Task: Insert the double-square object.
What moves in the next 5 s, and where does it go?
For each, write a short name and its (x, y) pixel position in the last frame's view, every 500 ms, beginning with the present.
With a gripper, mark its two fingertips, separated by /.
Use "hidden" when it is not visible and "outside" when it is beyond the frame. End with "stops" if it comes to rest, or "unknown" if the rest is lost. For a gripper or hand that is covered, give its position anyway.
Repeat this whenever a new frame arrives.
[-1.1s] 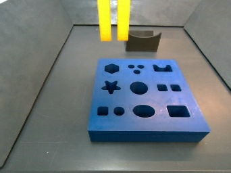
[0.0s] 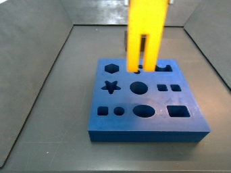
yellow double-square peg: (145, 29) (156, 33) (164, 36) (171, 41) (179, 45) (184, 49) (188, 53) (187, 55) (183, 58) (177, 63) (171, 71)
blue board with shaped holes: (143, 95) (143, 95) (143, 95) (143, 95) (143, 95) (143, 95) (143, 95) (143, 95) (142, 95) (141, 95) (138, 95)
gripper: (159, 2)/(134, 3) (172, 7)/(147, 9) (176, 13)/(152, 14) (186, 27)/(163, 28) (195, 29)/(173, 31) (196, 32)/(175, 34) (203, 38)/(182, 40) (201, 39)/(180, 41) (197, 42)/(176, 43) (189, 46)/(169, 47) (180, 62)/(162, 62)

